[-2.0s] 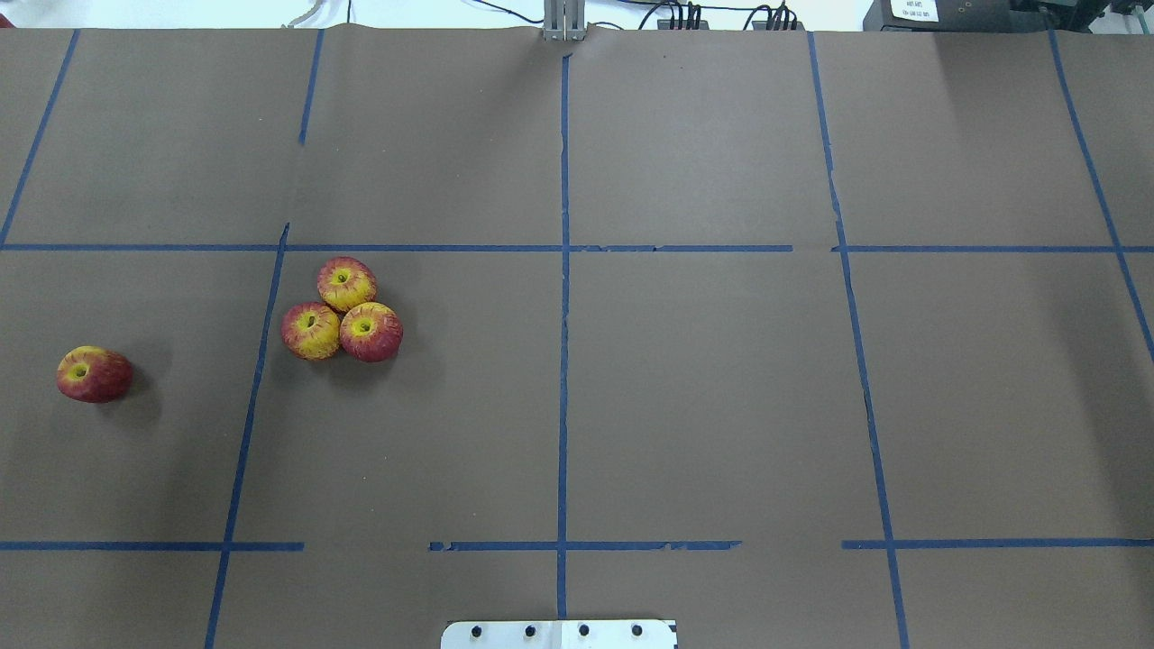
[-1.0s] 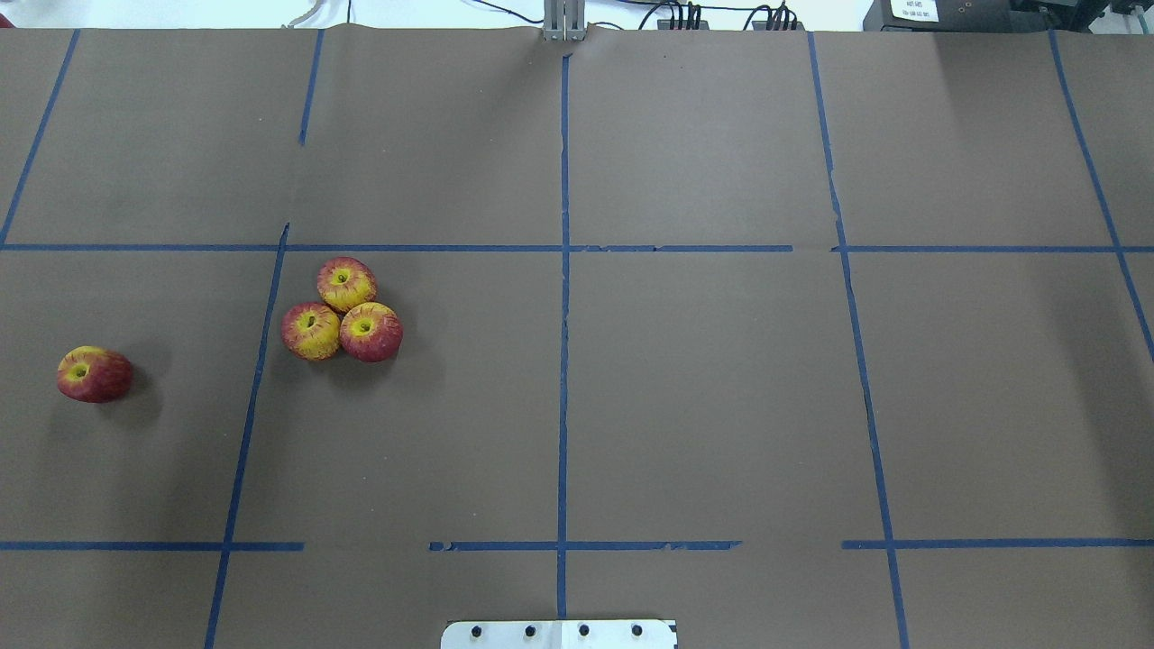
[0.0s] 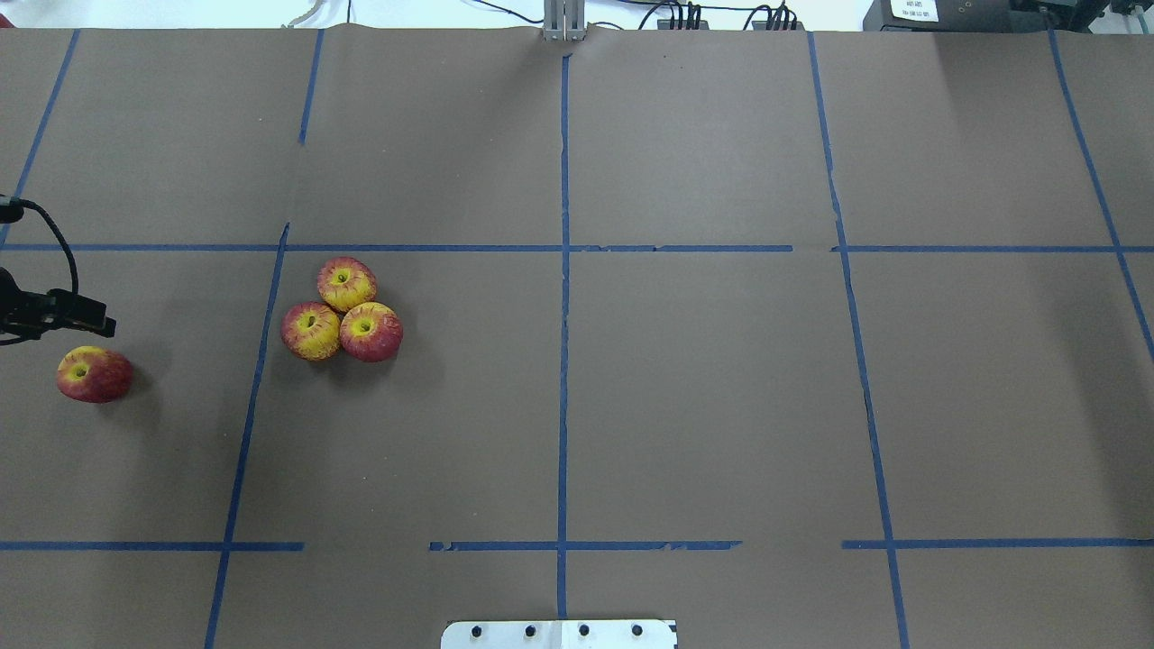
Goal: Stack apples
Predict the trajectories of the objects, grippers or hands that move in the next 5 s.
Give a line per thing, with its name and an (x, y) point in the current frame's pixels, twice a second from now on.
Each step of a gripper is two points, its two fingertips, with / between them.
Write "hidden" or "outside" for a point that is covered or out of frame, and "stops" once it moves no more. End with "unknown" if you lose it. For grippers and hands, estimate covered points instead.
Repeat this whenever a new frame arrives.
red-yellow apple: (94, 375) (94, 375) (94, 375) (94, 375) (96, 375) (115, 370) (188, 346) (272, 297) (309, 296) (322, 301) (326, 304)
robot's left gripper: (39, 329)/(108, 328) (55, 365)/(127, 361) (44, 367)/(117, 365) (52, 367)/(123, 365) (71, 363)/(136, 362) (99, 362)/(148, 362) (176, 336)/(226, 331) (258, 290)/(311, 282) (296, 287)/(347, 281) (303, 292)/(355, 288) (309, 297)/(360, 293)

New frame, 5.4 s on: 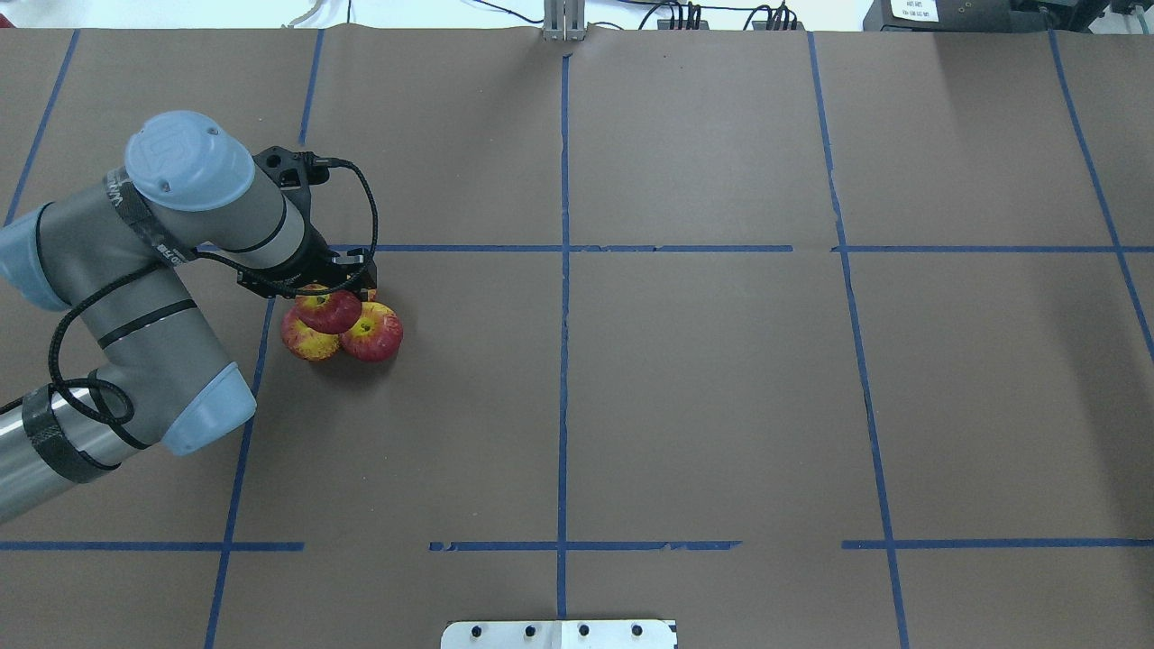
robot's left gripper: (310, 297)/(361, 293) (308, 290)/(358, 286) (297, 290)/(365, 285) (293, 284)/(362, 280) (214, 233)/(288, 237) outside/(72, 224) outside outside outside outside outside

